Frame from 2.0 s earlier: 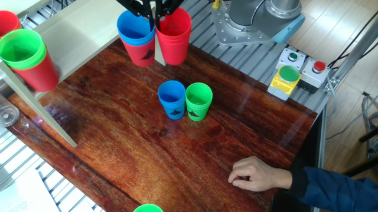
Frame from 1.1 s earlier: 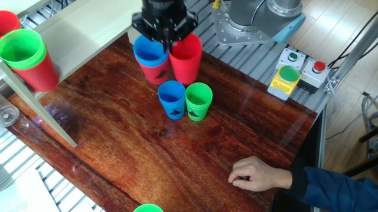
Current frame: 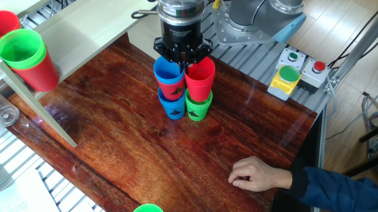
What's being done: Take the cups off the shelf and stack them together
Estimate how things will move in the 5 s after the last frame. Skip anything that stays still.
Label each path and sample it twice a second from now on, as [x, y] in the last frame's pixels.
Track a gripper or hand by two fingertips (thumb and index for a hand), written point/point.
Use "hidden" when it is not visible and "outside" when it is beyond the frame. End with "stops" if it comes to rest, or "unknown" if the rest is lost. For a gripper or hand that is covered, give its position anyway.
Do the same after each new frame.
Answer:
blue and red cup stack: [169, 77] [172, 84] [174, 87] [171, 88] [168, 89] [167, 95] stops
red cup stack: [200, 78] [201, 85] [203, 89] [200, 90] [196, 90] [194, 97] stops
gripper: [187, 70]/[186, 70] [188, 77]/[188, 77] [191, 81]/[191, 81] [186, 82]/[185, 82] [185, 83]/[183, 83] [188, 84]/[173, 83] [186, 81]/[171, 81] [181, 60]/[166, 59] [157, 25]/[140, 23] [137, 10]/[123, 7] [127, 6]/[127, 6]

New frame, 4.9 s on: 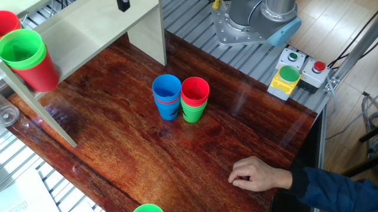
gripper: [127, 6]/[126, 6] [123, 8]/[117, 3] [115, 6]/outside [106, 2]/outside outside [100, 1]/outside outside outside [51, 0]/outside [49, 7]/outside [55, 7]/outside

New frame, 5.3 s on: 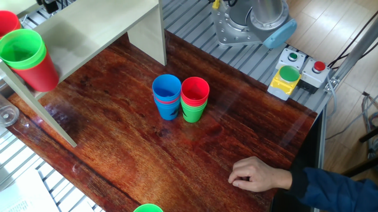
gripper: [54, 8]/outside [54, 6]/outside [54, 6]/outside [51, 4]/outside [48, 2]/[47, 2] [42, 13]/[41, 13] [42, 14]/[42, 13] [43, 8]/[42, 7] [55, 12]/[55, 12] [67, 20]/[67, 20] [67, 17]/[67, 16]

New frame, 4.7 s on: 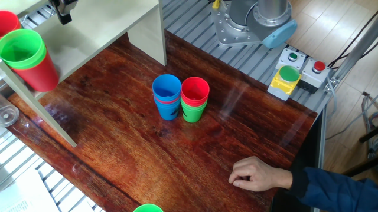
gripper: [67, 20]/[67, 20] [67, 15]/[67, 15] [57, 10]/[57, 9] [46, 9]/[46, 8] [34, 11]/[30, 7] [32, 15]/[20, 3] [26, 19]/[13, 7] [22, 24]/[8, 12] [19, 29]/[5, 17] [17, 33]/[2, 21] [17, 38]/[2, 26]

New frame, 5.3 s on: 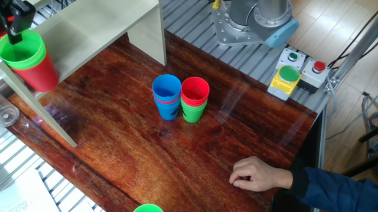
green and red cup stack: [30, 60] [30, 60] [31, 59] [32, 57] [35, 52] [43, 47] [53, 45] [55, 41] [54, 36] [61, 33] [67, 35]
red, green and blue cup stack: [10, 37] [10, 37] [10, 38] [11, 38] [13, 33] [19, 28] [28, 26] [29, 22] [28, 18] [33, 19] [37, 22]
human hand: [234, 184]/[230, 182] [234, 184]/[230, 182] [234, 184]/[230, 182] [239, 179]/[236, 180] [247, 170]/[244, 177] [250, 162]/[244, 174] [254, 146]/[243, 169] [255, 144]/[243, 168] [255, 145]/[243, 169] [249, 169]/[242, 182] [246, 177]/[242, 184]
gripper: [17, 40]/[3, 29] [18, 41]/[7, 33] [15, 39]/[12, 37] [15, 36]/[14, 36] [18, 31]/[18, 30] [28, 26]/[27, 25] [39, 23]/[38, 23] [45, 22]/[45, 21] [39, 13]/[38, 13] [45, 11]/[44, 10] [51, 16]/[50, 15]

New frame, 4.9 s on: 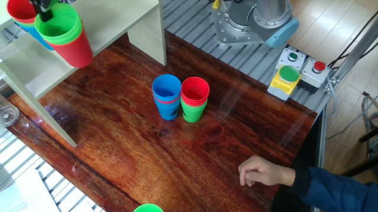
green and red cup stack: [64, 35] [85, 35] [114, 42] [142, 58] [159, 64] [175, 65] [182, 63] [188, 68] [190, 76] [189, 81] [189, 82]
red, green and blue cup stack: [35, 22] [56, 21] [86, 26] [115, 43] [131, 55] [146, 60] [153, 61] [158, 67] [160, 73] [160, 78] [159, 79]
human hand: [246, 177]/[242, 184] [244, 176]/[241, 183] [244, 164]/[240, 160] [249, 133]/[241, 108] [253, 140]/[242, 118] [252, 143]/[243, 129] [255, 170]/[258, 163] [252, 167]/[256, 161] stops
gripper: [48, 16]/[48, 15] [72, 13]/[71, 13] [102, 22]/[101, 21] [128, 40]/[128, 39] [147, 51]/[146, 51] [160, 54]/[159, 53] [168, 54]/[167, 54] [173, 60]/[172, 59] [176, 67]/[175, 67] [174, 73]/[174, 73] [173, 77]/[172, 76]

